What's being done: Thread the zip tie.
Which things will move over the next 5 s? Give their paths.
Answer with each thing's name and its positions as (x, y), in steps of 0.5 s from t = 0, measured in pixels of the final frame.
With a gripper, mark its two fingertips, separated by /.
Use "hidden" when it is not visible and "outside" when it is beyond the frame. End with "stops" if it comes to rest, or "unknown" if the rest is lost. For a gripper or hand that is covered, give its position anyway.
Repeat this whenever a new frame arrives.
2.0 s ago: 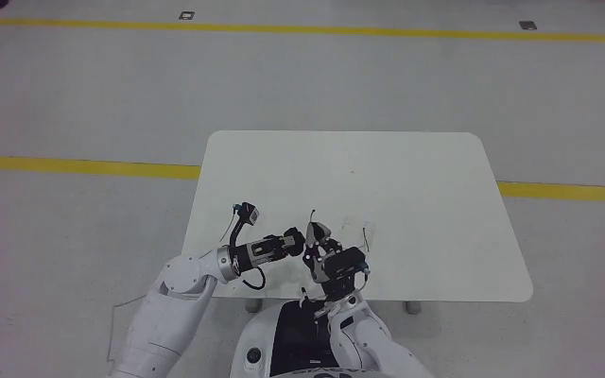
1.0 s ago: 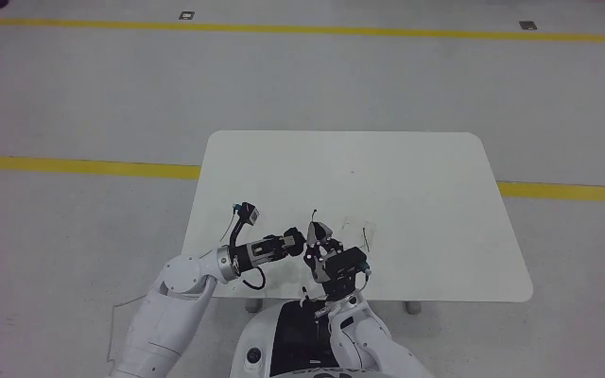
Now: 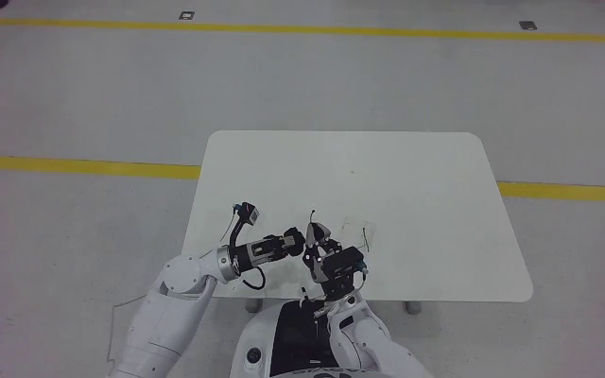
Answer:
black zip tie: (309, 228) (309, 228) (308, 229) (308, 230) (307, 230) (307, 231) (309, 231) (310, 231) (309, 231) (305, 229) (294, 226)
black part with eyelet: (294, 242) (294, 242) (294, 242) (294, 242) (294, 242) (294, 242) (295, 240) (295, 240) (295, 240) (290, 239) (280, 238)
robot's right gripper: (309, 222)/(309, 222) (304, 224)/(305, 224) (309, 223)/(310, 223) (303, 226)/(303, 226) (308, 225)/(308, 225) (306, 227)/(307, 227) (308, 226)/(308, 226) (308, 227)/(309, 226) (307, 227)/(308, 227) (295, 236)/(342, 220) (301, 234)/(358, 217)

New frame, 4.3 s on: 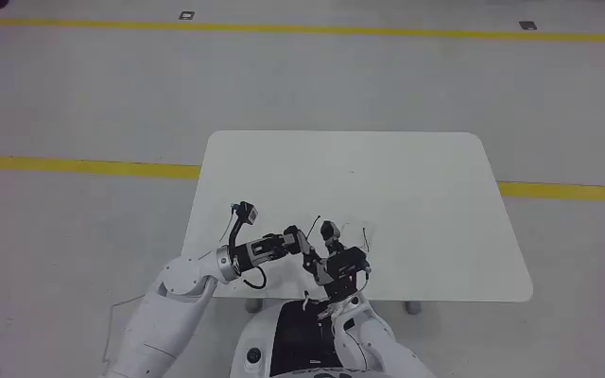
black zip tie: (310, 231) (299, 227) (287, 223) (283, 217) (285, 211) (292, 207) (298, 204) (302, 201) stops
black part with eyelet: (294, 240) (284, 238) (274, 237) (271, 232) (275, 227) (281, 224) (287, 221) (292, 218) stops
robot's left gripper: (303, 235)/(303, 235) (300, 235)/(300, 235) (281, 229)/(281, 228) (280, 229)/(280, 229) (284, 221)/(284, 220) (289, 214)/(288, 214) (299, 212)/(299, 212) stops
robot's right gripper: (297, 232)/(324, 222) (296, 237)/(350, 220) (309, 235)/(372, 216) (308, 232)/(368, 210) (302, 240)/(360, 209) (296, 242)/(353, 209) (295, 240)/(344, 210) (297, 233)/(329, 213) (294, 231)/(318, 214) (296, 228)/(316, 215) (299, 224)/(314, 214)

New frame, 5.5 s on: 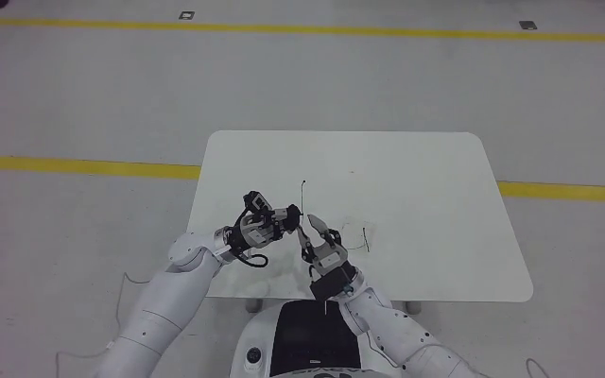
black zip tie: (302, 201) (301, 202) (301, 206) (302, 212) (308, 214) (310, 214) (312, 214) (317, 213) (322, 213) (319, 218) (315, 223)
robot's right gripper: (294, 224)/(310, 214) (302, 218)/(303, 218) (307, 217)/(308, 216) (317, 214)/(318, 214) (325, 214)/(325, 213) (327, 214)/(327, 213) (327, 213)/(328, 213) (332, 213)/(332, 213) (340, 212)/(340, 211) (337, 213)/(337, 213) (322, 222)/(364, 204)

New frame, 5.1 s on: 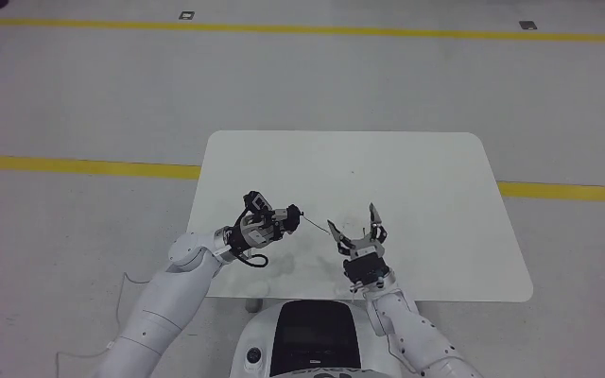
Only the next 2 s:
black zip tie: (315, 224) (313, 233) (311, 238) (308, 235) (307, 232)
black part with eyelet: (292, 218) (290, 225) (286, 227) (282, 224) (280, 219)
robot's left gripper: (300, 212)/(300, 212) (301, 212)/(301, 212) (291, 226)/(291, 226) (290, 214)/(289, 214) (290, 214)/(290, 214)
robot's right gripper: (326, 223)/(375, 203) (333, 222)/(392, 202) (373, 206)/(432, 193) stops

